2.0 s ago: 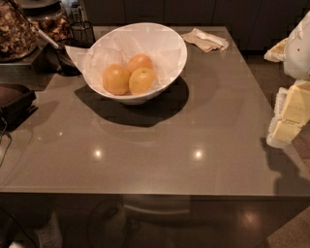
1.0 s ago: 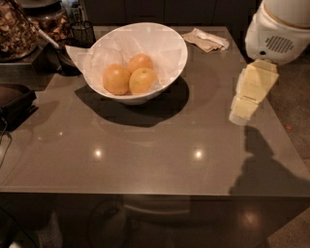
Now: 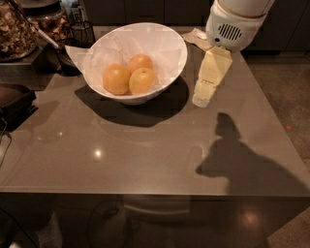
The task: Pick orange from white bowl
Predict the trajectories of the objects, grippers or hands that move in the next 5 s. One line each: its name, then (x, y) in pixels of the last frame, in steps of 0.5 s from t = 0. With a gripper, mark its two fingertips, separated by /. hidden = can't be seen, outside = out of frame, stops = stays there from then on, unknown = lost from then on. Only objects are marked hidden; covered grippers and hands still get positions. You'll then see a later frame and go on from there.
robot gripper: (200, 104)/(201, 92) (175, 94)/(178, 82) (155, 87)/(160, 76) (148, 87)/(155, 76) (142, 87)/(150, 76) (140, 85)/(148, 74) (139, 84)/(147, 73) (137, 82)/(145, 71) (135, 84)/(144, 72) (133, 85)/(143, 73) (133, 86)/(143, 74)

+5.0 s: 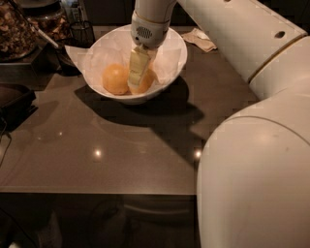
robot gripper: (133, 86)/(143, 74) (132, 88)/(143, 75) (131, 90)/(142, 77) (131, 92)/(142, 77) (131, 92)/(143, 77) (132, 93)/(145, 78) (135, 94)/(147, 78) (137, 94)/(149, 78) (140, 94)/(149, 78) (140, 93)/(147, 78) (138, 92)/(145, 77)

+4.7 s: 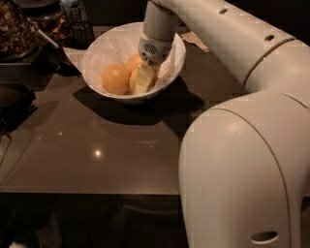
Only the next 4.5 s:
orange: (143, 80) (140, 78) (138, 76) (139, 69) (138, 65) (136, 64) (135, 64) (137, 65) (145, 70) (150, 73)
robot gripper: (140, 93)/(146, 78) (137, 91)/(144, 76) (134, 89)/(141, 74) (136, 83)/(142, 67) (134, 79)/(141, 63) (132, 79)/(140, 63) (131, 80)/(139, 63) (133, 83)/(140, 65) (139, 89)/(146, 69) (143, 93)/(150, 73)

